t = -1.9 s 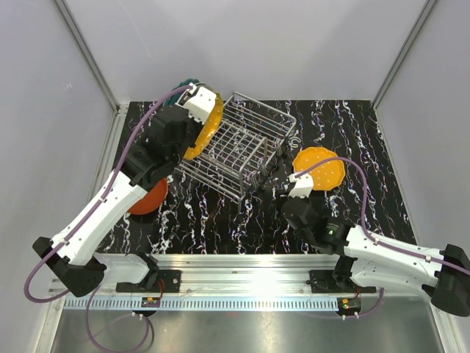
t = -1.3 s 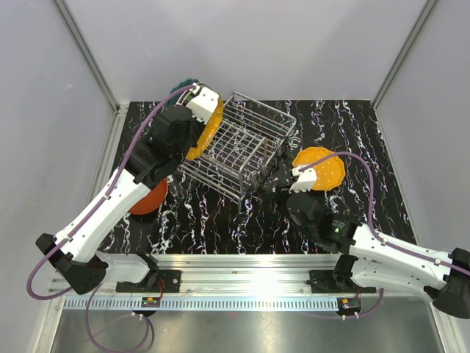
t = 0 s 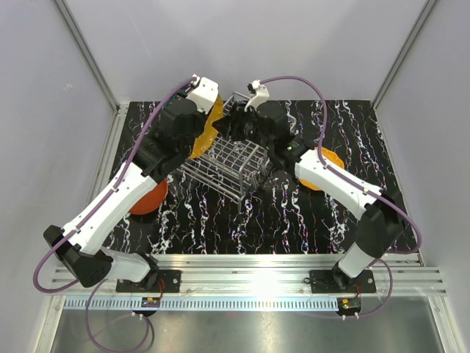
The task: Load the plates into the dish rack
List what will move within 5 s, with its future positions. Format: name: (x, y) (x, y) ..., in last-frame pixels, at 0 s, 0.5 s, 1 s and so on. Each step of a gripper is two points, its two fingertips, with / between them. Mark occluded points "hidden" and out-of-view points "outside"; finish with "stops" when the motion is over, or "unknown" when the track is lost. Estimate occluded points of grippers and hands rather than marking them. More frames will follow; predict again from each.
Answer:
robot's left gripper: (182, 107)/(195, 113) (185, 109)/(193, 112) (187, 111)/(194, 113) (192, 107)/(201, 111) (196, 106)/(206, 110) (197, 107)/(206, 111) (193, 104)/(204, 109) (198, 105)/(202, 106) (201, 104)/(204, 105) (202, 104)/(205, 105) (205, 105)/(207, 105)
robot's right gripper: (214, 124)/(220, 124) (212, 122)/(217, 122) (212, 118)/(217, 118) (217, 115)/(221, 115) (221, 115)/(224, 116) (222, 116)/(226, 116) (222, 115)/(226, 116) (222, 115)/(226, 116) (222, 115)/(226, 116) (223, 117)/(227, 117) (222, 113)/(227, 113)

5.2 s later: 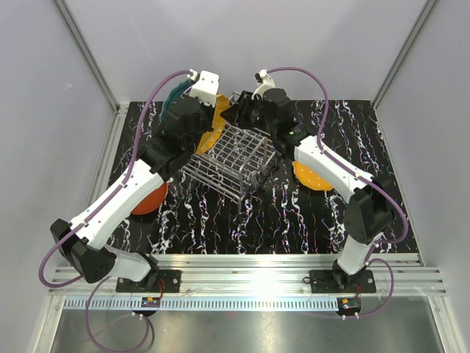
robot's left gripper: (206, 105)/(208, 105) (208, 105)/(209, 105) (205, 104)/(211, 106) (193, 108)/(210, 114) (166, 94)/(198, 102) (131, 124)/(167, 128) (127, 155)/(161, 154) (119, 163)/(152, 159) stops
robot's right gripper: (222, 114)/(227, 115) (223, 116)/(227, 116) (222, 116)/(227, 116) (219, 111)/(224, 112) (219, 112)/(225, 112) (253, 128)/(264, 128) (300, 170)/(315, 173) (293, 175)/(306, 176) (292, 176)/(302, 177) (295, 172)/(302, 172) (294, 173)/(300, 173)

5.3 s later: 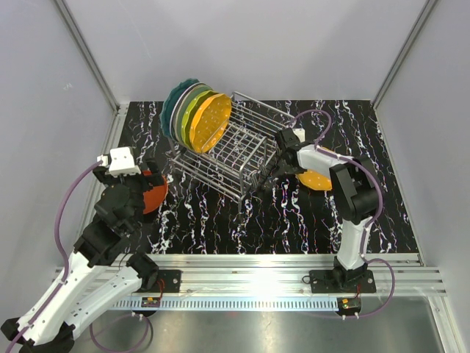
yellow dotted plate: (319, 168) (314, 180) (310, 191) (304, 201) (292, 206) (291, 210) (292, 212) (292, 215) (279, 229) (261, 243) (246, 220)
robot's left gripper: (120, 163)/(153, 158) (120, 164)/(153, 158) (159, 174)/(185, 174) (214, 211)/(236, 222) (251, 226)/(275, 242) (270, 220)/(295, 235) (279, 221)/(293, 229) (279, 220)/(285, 223) (267, 220)/(273, 223) (257, 221)/(261, 225) (240, 211)/(244, 214)
robot's right gripper: (296, 172)/(298, 172) (296, 178)/(297, 178) (295, 183)/(295, 183) (290, 191)/(291, 191) (286, 193)/(286, 194) (290, 198)/(290, 198) (291, 200)/(291, 200) (291, 198)/(293, 201) (306, 190)/(311, 197) (317, 182)/(324, 190) (319, 182)/(326, 188)

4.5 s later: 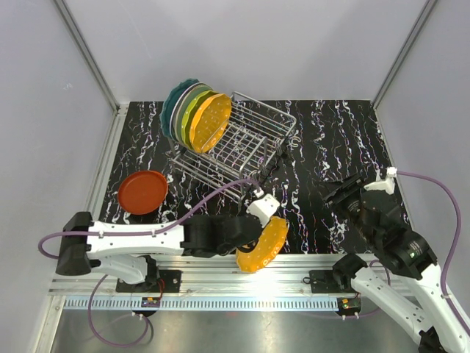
yellow dotted plate: (262, 244) (247, 221) (223, 182) (213, 150) (218, 139) (221, 131) (219, 129) stops
robot's left gripper: (257, 221)/(262, 225) (242, 213)/(246, 217) (197, 160)/(203, 163) (197, 121)/(204, 124) (217, 115)/(222, 118) (214, 114)/(219, 118) (213, 113)/(218, 117) (213, 111)/(218, 115) (213, 113)/(217, 117) (211, 117)/(216, 120) (210, 111)/(225, 120)
robot's right gripper: (316, 182)/(324, 190) (319, 181)/(327, 188) (284, 179)/(288, 179) (243, 149)/(245, 149) (228, 134)/(230, 134) (222, 132)/(225, 132) (219, 130)/(221, 130) stops

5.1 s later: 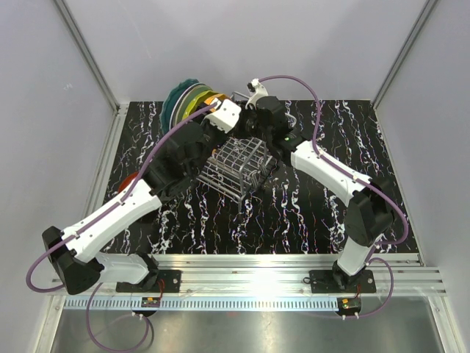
robot's left gripper: (210, 110)/(225, 120) (205, 106)/(224, 118) (198, 105)/(212, 112) (197, 112)/(206, 116) (198, 112)/(206, 116) (198, 113)/(203, 116) (202, 113)/(205, 114) (205, 113)/(207, 114) (208, 112)/(209, 113) (210, 111)/(211, 112) (214, 110)/(215, 111)
robot's right gripper: (218, 126)/(221, 126) (221, 122)/(224, 123) (225, 121)/(228, 122) (226, 123)/(229, 124) (227, 122)/(230, 123) (227, 122)/(230, 123) (228, 118)/(232, 119) stops

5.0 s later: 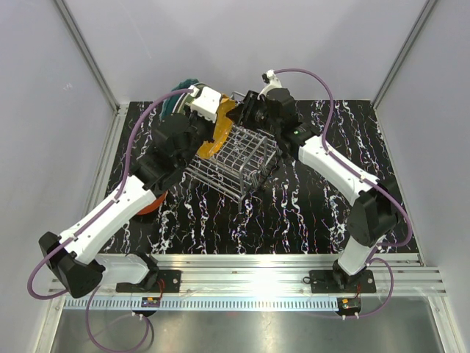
robot's left gripper: (214, 110)/(215, 111) (218, 112)/(218, 113) (217, 112)/(218, 113) (211, 110)/(214, 111) (180, 97)/(202, 105) (142, 125)/(173, 125) (133, 181)/(158, 170) (136, 210)/(152, 192) (139, 215)/(151, 195) (145, 217)/(154, 199) (150, 213)/(154, 202)
robot's right gripper: (228, 115)/(234, 116) (228, 110)/(235, 111) (229, 112)/(235, 113) (227, 108)/(234, 110) (227, 112)/(233, 113) (237, 122)/(244, 123) (259, 135)/(268, 134) (268, 145)/(278, 144) stops

